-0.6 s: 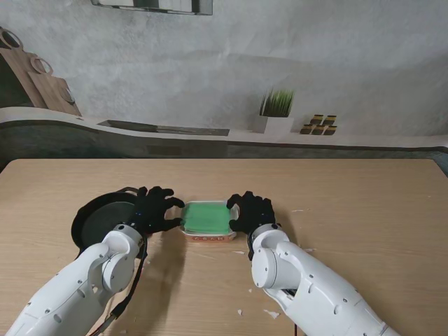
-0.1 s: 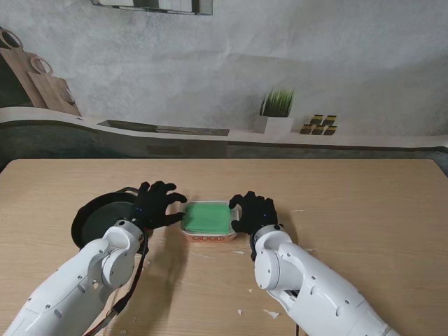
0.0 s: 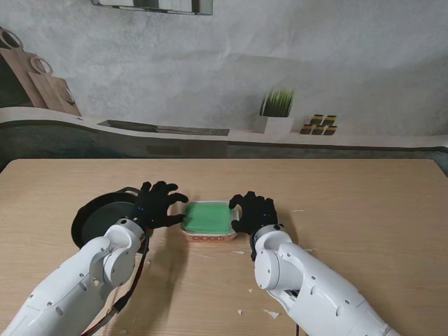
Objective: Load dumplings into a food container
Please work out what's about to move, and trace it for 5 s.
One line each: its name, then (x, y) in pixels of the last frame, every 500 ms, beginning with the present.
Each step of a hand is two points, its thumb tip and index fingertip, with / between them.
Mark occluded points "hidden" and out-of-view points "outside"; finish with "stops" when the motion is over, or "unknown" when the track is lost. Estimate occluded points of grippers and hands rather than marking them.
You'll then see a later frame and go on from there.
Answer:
left hand: (185, 216)/(188, 201) (186, 219)/(188, 202) (187, 222)/(187, 202) (186, 224)/(185, 202) (186, 224)/(184, 202) (181, 223)/(186, 193) (183, 226)/(187, 207) stops

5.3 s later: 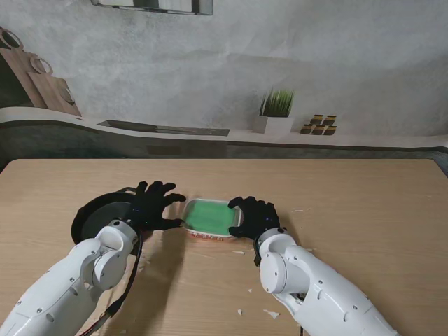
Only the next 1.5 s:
left hand: (183, 223)/(186, 200) (185, 214)/(183, 183) (182, 231)/(178, 199) (188, 245)/(183, 214)
right hand: (230, 230)/(229, 207) (232, 218)/(236, 189) (242, 232)/(245, 203) (242, 244)/(245, 217)

